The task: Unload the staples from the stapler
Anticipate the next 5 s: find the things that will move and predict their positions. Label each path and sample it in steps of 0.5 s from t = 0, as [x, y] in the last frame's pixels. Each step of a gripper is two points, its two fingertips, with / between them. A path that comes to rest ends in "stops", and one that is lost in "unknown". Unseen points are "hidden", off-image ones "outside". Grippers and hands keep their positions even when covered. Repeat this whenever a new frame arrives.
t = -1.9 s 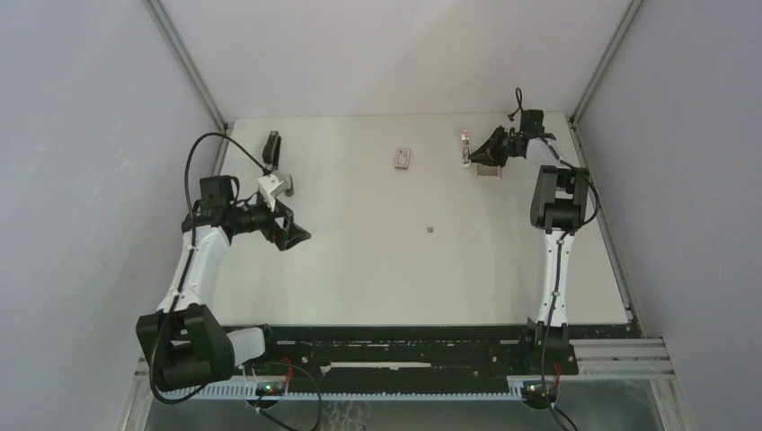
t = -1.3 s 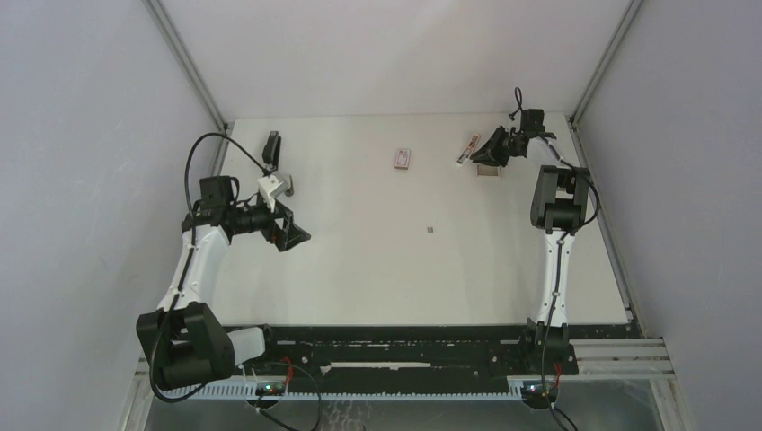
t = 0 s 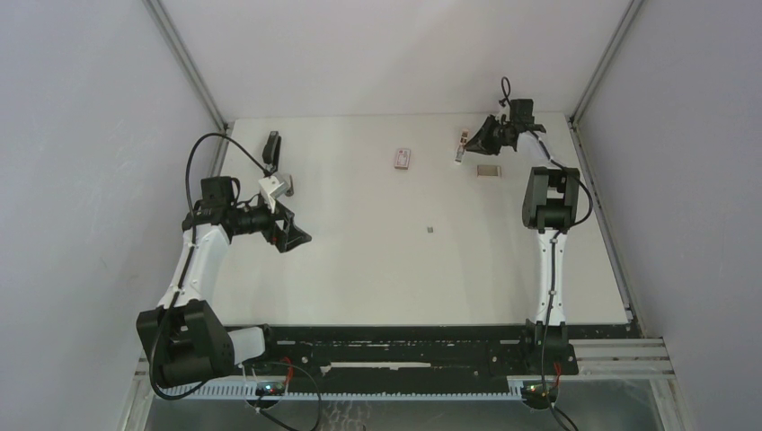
small olive and white stapler: [287, 183] [287, 183] [287, 183] [287, 183] [287, 183] [287, 183] [287, 183] [288, 183] [290, 183] [292, 182] [312, 179]
robot's left gripper: [295, 216]/[311, 236] [295, 217]/[311, 237] [296, 218]/[311, 239] [283, 204]/[304, 222] [264, 193]/[291, 201] [262, 174]/[288, 176] [273, 171]/[298, 173] [281, 183]/[300, 183] [285, 185]/[298, 185] [289, 184]/[295, 184] [305, 185]/[310, 185]
robot's right gripper: [464, 148]/[466, 149] [460, 146]/[462, 148] [457, 146]/[460, 147] [462, 143]/[469, 147] [470, 134]/[498, 135] [475, 147]/[509, 136] [462, 174]/[491, 158] [461, 174]/[487, 159] [461, 174]/[485, 159] [459, 175]/[482, 160] [438, 189]/[456, 173]

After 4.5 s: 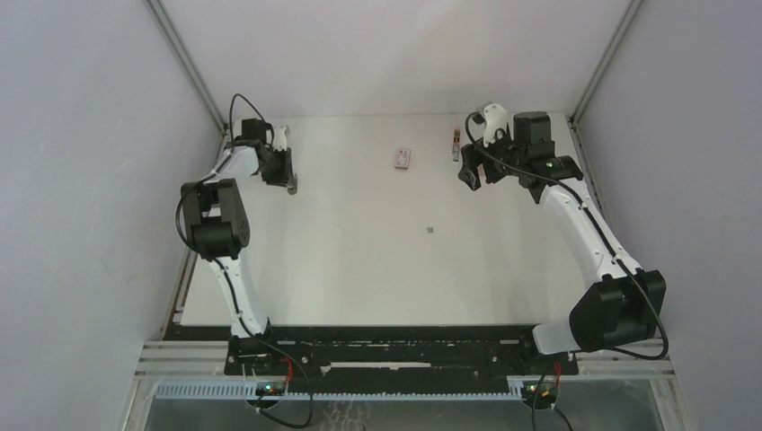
small olive and white stapler: [292, 182] [315, 178] [345, 173] [366, 172] [369, 168] [373, 168] [376, 169] [378, 172] [379, 175] [376, 174] [380, 180]
robot's left gripper: [289, 184]/[295, 184] [308, 184]/[313, 184] [335, 176]/[338, 175] [358, 178]/[360, 176] [362, 174]/[364, 172] [365, 175]/[367, 173] [368, 178]/[370, 176] [370, 182]/[372, 180] [371, 186]/[373, 184] [372, 197]/[381, 190] [359, 189]/[380, 190]
robot's right gripper: [458, 176]/[481, 161] [435, 191]/[453, 176] [410, 201]/[423, 195] [384, 200]/[396, 195] [376, 196]/[389, 190] [375, 193]/[387, 187] [377, 187]/[387, 183] [381, 187]/[384, 186] [384, 190]/[385, 190] [382, 188]/[384, 187] [385, 195]/[387, 194]

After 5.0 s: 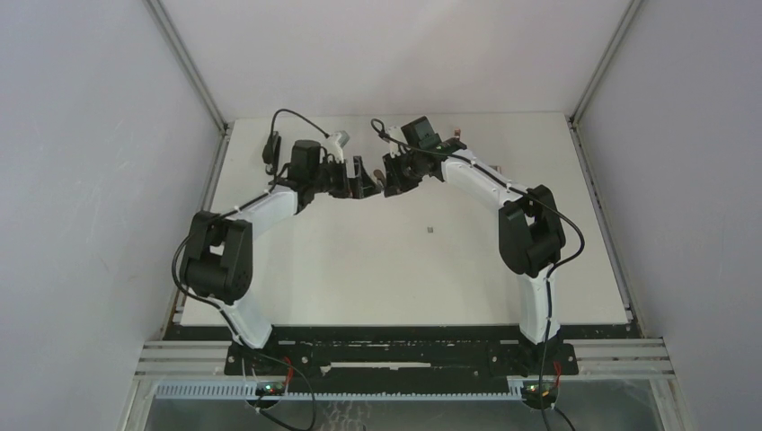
small olive and white stapler: [380, 180] [381, 181] [381, 183] [383, 185] [386, 187] [390, 188] [392, 189] hidden hidden [405, 180] [409, 180]
robot's left gripper: [359, 189]/[380, 190] [362, 196]/[385, 208] [357, 190]/[382, 201] [354, 186]/[374, 196] [344, 181]/[364, 190] [350, 179]/[373, 193] [329, 180]/[351, 192] [322, 188]/[343, 201] stops
robot's right gripper: [385, 195]/[387, 194] [388, 198]/[390, 198] [388, 201]/[389, 200] [390, 200]/[392, 200] [395, 205]/[397, 204] [400, 205]/[401, 204] [419, 202]/[421, 201] [420, 205]/[421, 203] [418, 205]/[419, 203] [418, 195]/[419, 194] [420, 198]/[421, 198]

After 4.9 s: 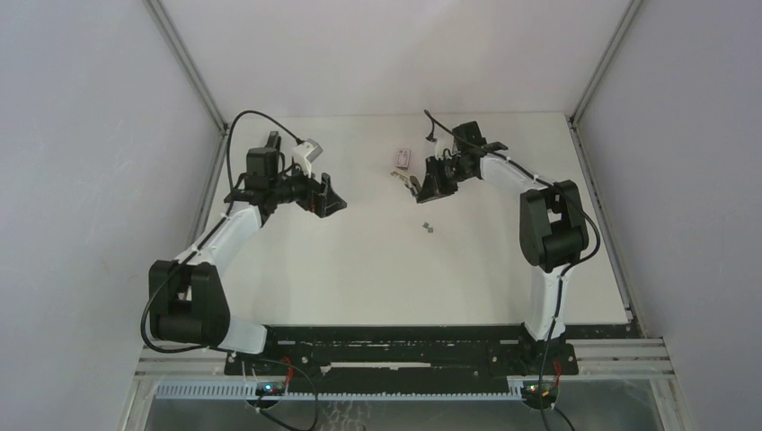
small olive and white stapler: [407, 182] [424, 163] [429, 160] [426, 161] [426, 163] [428, 165] stops
robot's right gripper: [419, 200]/[421, 200] [427, 182]/[428, 183] [429, 177]/[430, 179] [427, 179]/[428, 181] [428, 181]/[428, 183] [427, 182]/[429, 185] [428, 184]/[429, 188] [430, 186]/[432, 189] [421, 180]/[433, 181] [425, 187]/[442, 182] [423, 188]/[438, 184]

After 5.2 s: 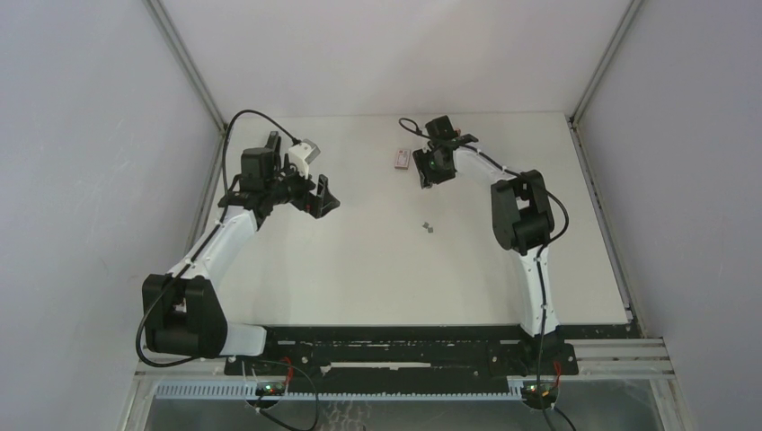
small olive and white stapler: [429, 169] [429, 168] [430, 165] [434, 156] [439, 149] [438, 148] [438, 148] hidden hidden [438, 148] [438, 148]
robot's left gripper: [317, 186]/[339, 202] [317, 186]/[339, 202] [317, 186]/[339, 202] [317, 186]/[339, 202] [317, 186]/[339, 202] [317, 186]/[339, 202] [317, 186]/[339, 202] [306, 184]/[331, 198] [264, 148]/[294, 154] [250, 135]/[279, 136] [257, 155]/[282, 154]
robot's right gripper: [423, 187]/[436, 183] [425, 186]/[435, 183] [430, 180]/[437, 178] [434, 170]/[441, 169] [436, 165]/[444, 163] [435, 164]/[445, 162] [437, 163]/[447, 161] [433, 166]/[449, 163] [426, 167]/[451, 158] [429, 179]/[458, 164] [430, 188]/[458, 172]

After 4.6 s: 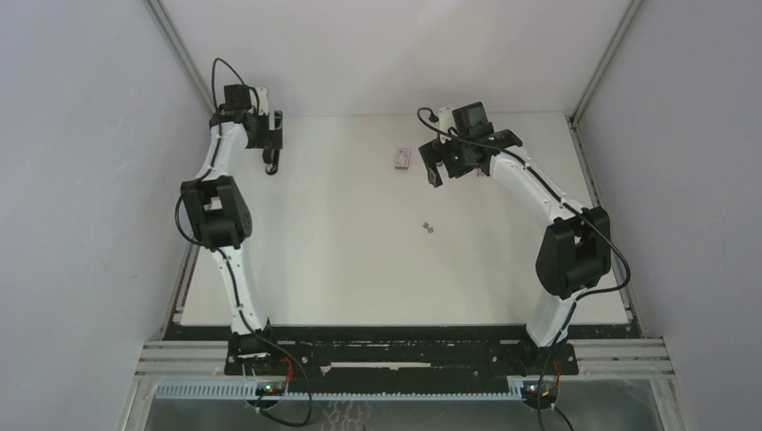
large black stapler: [272, 152] [272, 152] [273, 152] [282, 163] [306, 180] [326, 194] [331, 198] [339, 198] [353, 189] stops
robot's left gripper: [253, 145]/[281, 145] [259, 154]/[282, 153] [267, 156]/[275, 156] [273, 165]/[281, 164] [300, 187]/[308, 185] [323, 202]/[331, 201] [323, 203]/[346, 200] [337, 202]/[365, 199] [366, 187]/[393, 187] [354, 156]/[378, 168] [347, 148]/[359, 171]
robot's right gripper: [430, 181]/[459, 166] [429, 187]/[457, 172] [427, 188]/[455, 172] [426, 188]/[454, 172] [426, 189]/[454, 174] [426, 189]/[454, 174] [426, 189]/[454, 173] [426, 189]/[454, 173] [439, 180]/[468, 165] [444, 180]/[473, 165] [449, 182]/[475, 171]

